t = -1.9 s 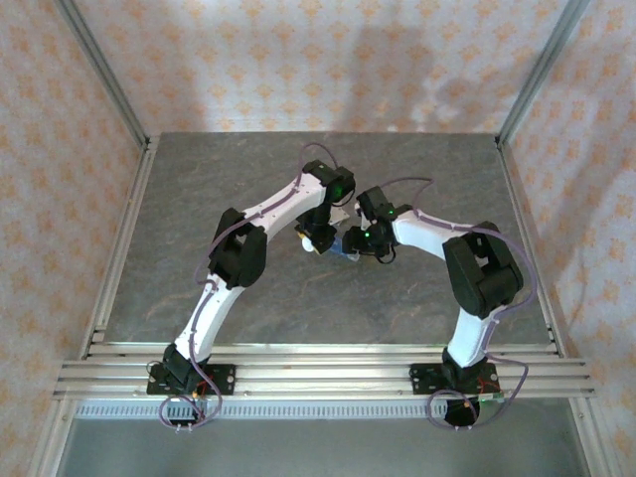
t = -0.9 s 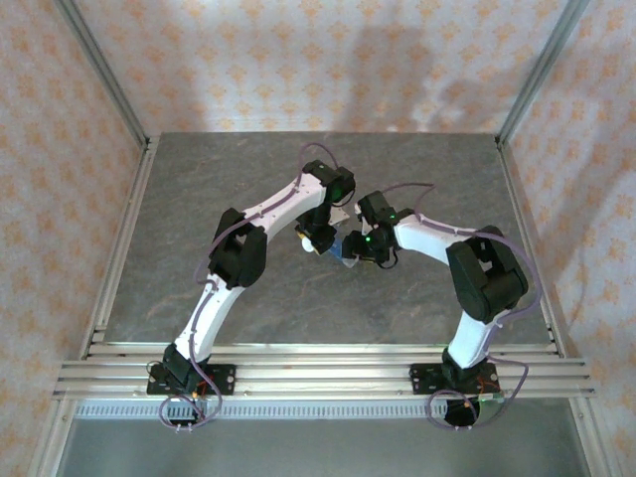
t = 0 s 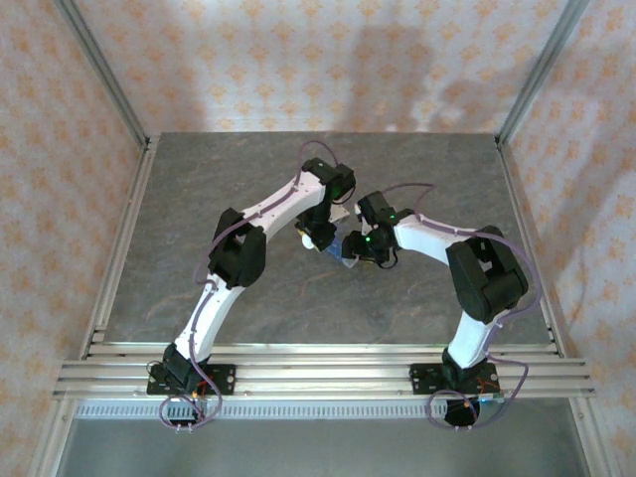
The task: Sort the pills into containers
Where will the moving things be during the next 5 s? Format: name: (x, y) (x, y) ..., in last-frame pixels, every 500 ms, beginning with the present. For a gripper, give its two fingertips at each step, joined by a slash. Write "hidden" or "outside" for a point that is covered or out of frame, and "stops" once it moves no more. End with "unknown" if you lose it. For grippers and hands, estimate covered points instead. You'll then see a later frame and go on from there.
white pill bottle: (317, 240) (317, 240) (317, 241) (317, 242) (317, 242) (316, 243) (314, 242) (317, 238) (316, 226) (315, 207) (314, 187)
robot's left gripper: (308, 239)/(317, 248) (308, 239)/(317, 248) (307, 240)/(316, 249) (306, 241)/(315, 251) (307, 241)/(316, 251) (306, 242)/(315, 252) (304, 243)/(314, 251) (310, 244)/(320, 251) (309, 230)/(320, 237) (313, 208)/(324, 216) (314, 187)/(325, 196)
robot's right gripper: (346, 255)/(363, 258) (346, 255)/(363, 258) (346, 255)/(363, 258) (346, 256)/(362, 258) (345, 256)/(361, 258) (346, 255)/(361, 258) (345, 255)/(361, 257) (345, 255)/(361, 257) (345, 255)/(361, 257) (349, 251)/(367, 253) (360, 212)/(378, 216)

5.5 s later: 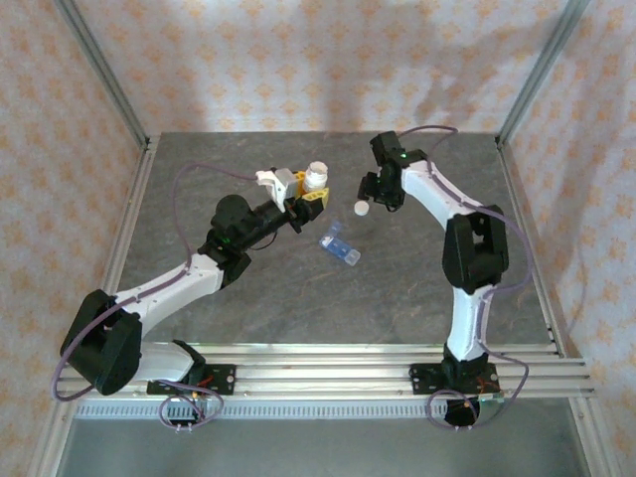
white pill bottle: (314, 180) (314, 180) (316, 181) (316, 181) (318, 183) (322, 190) (325, 196) (335, 197) (341, 194) stops
white bottle cap: (361, 208) (361, 208) (361, 208) (361, 208) (362, 209) (367, 189) (372, 169) (366, 164) (362, 174) (357, 180) (353, 186)
robot's left gripper: (316, 177)/(326, 188) (317, 176)/(327, 188) (318, 178)/(328, 189) (319, 178)/(328, 189) (320, 180)/(330, 191) (324, 189)/(333, 199) (325, 195)/(334, 205) (336, 190)/(345, 201) (343, 188)/(351, 199) stops
robot's right gripper: (366, 197)/(385, 202) (357, 197)/(377, 199) (354, 206)/(373, 206) (355, 209)/(372, 209) (357, 208)/(368, 208) (358, 200)/(368, 200) (368, 169)/(378, 170) (361, 159)/(371, 160) (357, 172)/(367, 173) (350, 182)/(359, 182) (349, 185)/(359, 186)

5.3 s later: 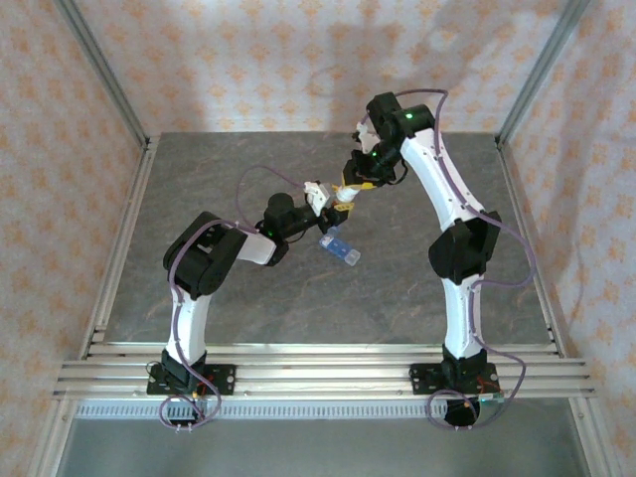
white bottle cap: (351, 189) (349, 192) (348, 195) (349, 191) (351, 185) (348, 181) stops
robot's right gripper: (347, 187)/(357, 187) (346, 189)/(356, 190) (344, 194)/(354, 195) (340, 189)/(356, 193) (340, 164)/(362, 173) (355, 154)/(374, 166) (364, 143)/(385, 151) (348, 158)/(370, 160) (342, 170)/(363, 170) stops

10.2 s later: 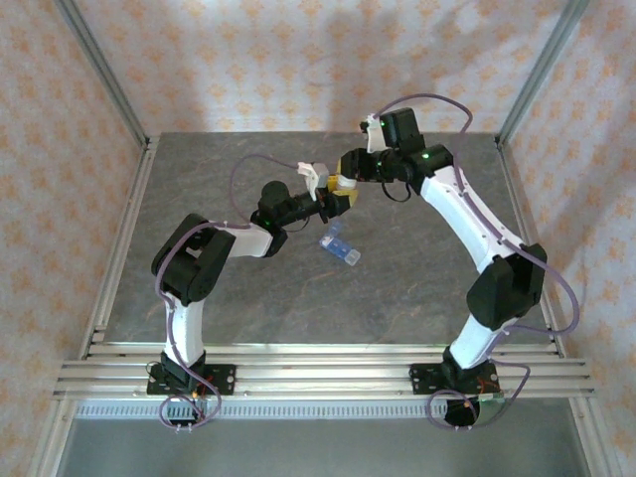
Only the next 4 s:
robot's right gripper: (342, 169)/(352, 169) (340, 169)/(358, 171) (342, 163)/(367, 166) (339, 159)/(363, 164) (333, 160)/(356, 166) (330, 164)/(353, 169) (331, 166)/(356, 170) (335, 160)/(361, 163) (345, 151)/(369, 157)

